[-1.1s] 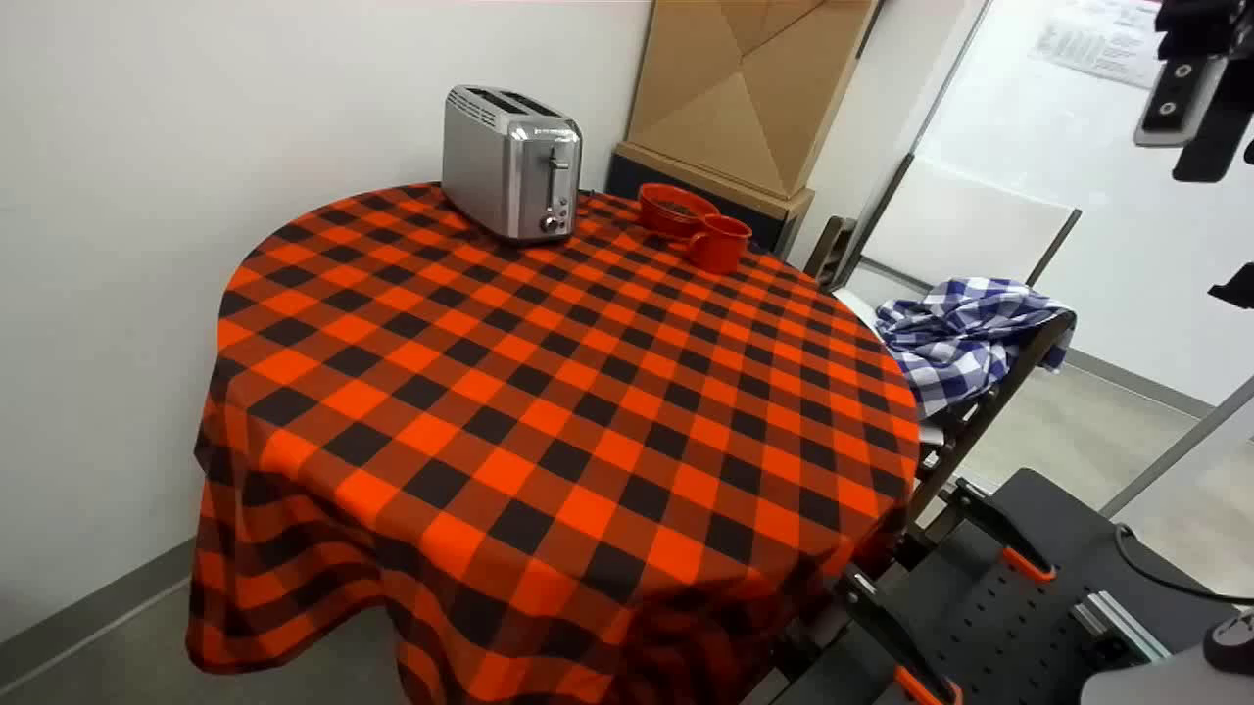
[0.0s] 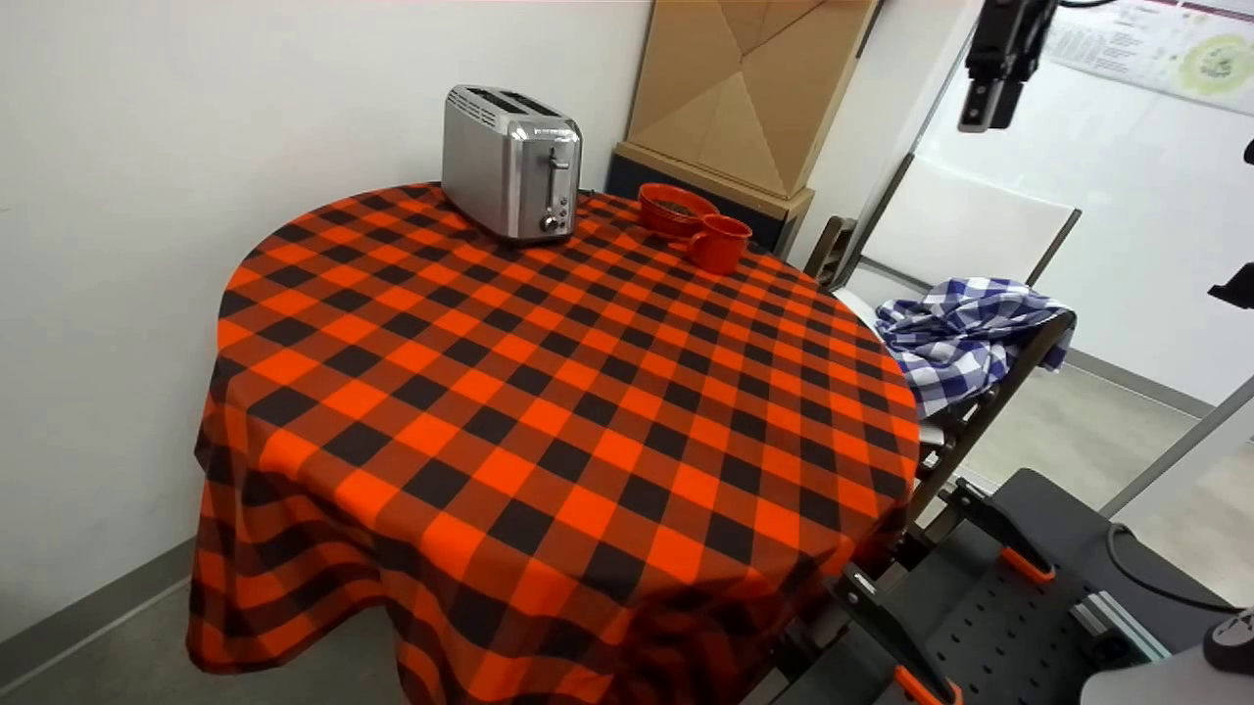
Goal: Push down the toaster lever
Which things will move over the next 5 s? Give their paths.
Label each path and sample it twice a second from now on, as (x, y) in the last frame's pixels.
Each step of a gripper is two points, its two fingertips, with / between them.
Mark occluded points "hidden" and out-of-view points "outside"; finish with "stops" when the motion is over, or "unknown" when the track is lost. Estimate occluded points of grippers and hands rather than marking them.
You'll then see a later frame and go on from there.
gripper: (992, 126)/(968, 133) (857, 91)/(825, 110) (750, 87)/(712, 97) (715, 87)/(674, 91) (714, 101)/(678, 106) (681, 120)/(642, 126) (635, 142)/(606, 147) (589, 147)/(583, 148) (568, 142)/(567, 142) (570, 162)/(570, 162) (568, 163)/(567, 163)

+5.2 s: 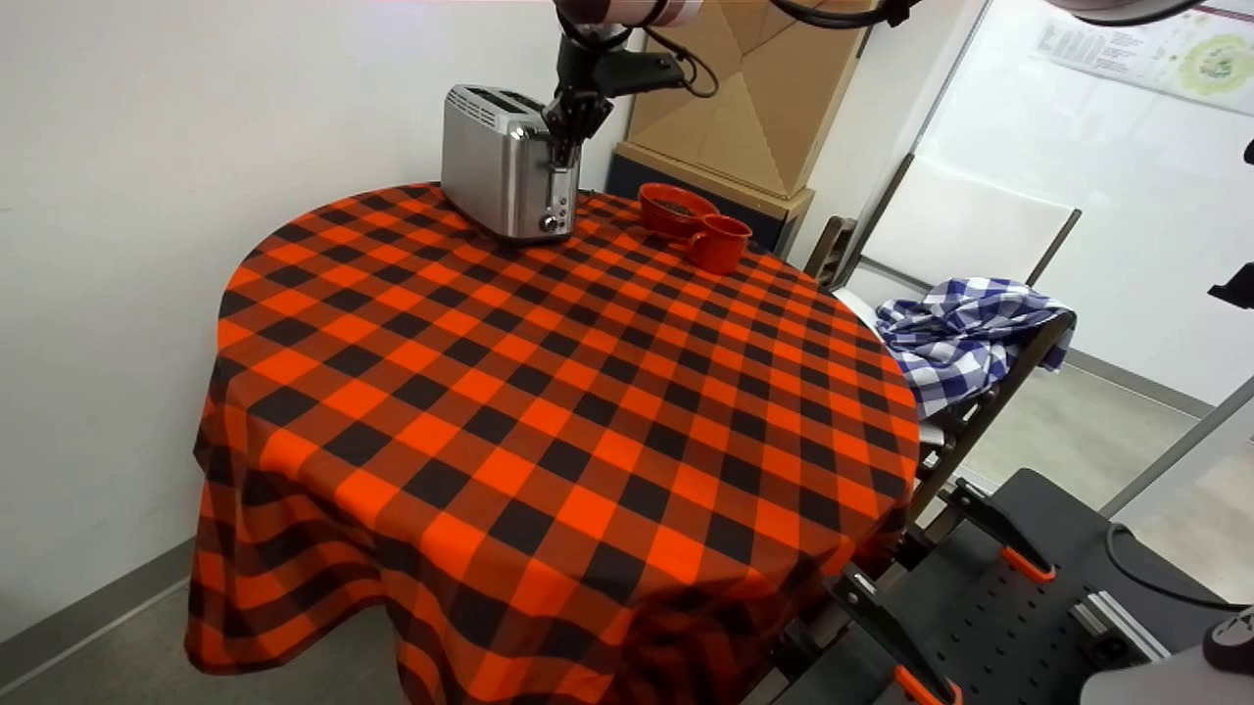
toaster lever: (560, 168) (557, 168) (556, 168) (556, 168) (555, 180) (554, 195) (553, 208) stops
gripper: (568, 165)/(567, 165) (576, 171)/(575, 171) (576, 165)/(575, 165) (563, 161)/(563, 161) (559, 181)/(559, 181) (557, 204)/(557, 204) (558, 203)/(542, 206) (569, 191)/(529, 193) (604, 189)/(559, 193) (689, 156)/(647, 172) (695, 73)/(649, 95)

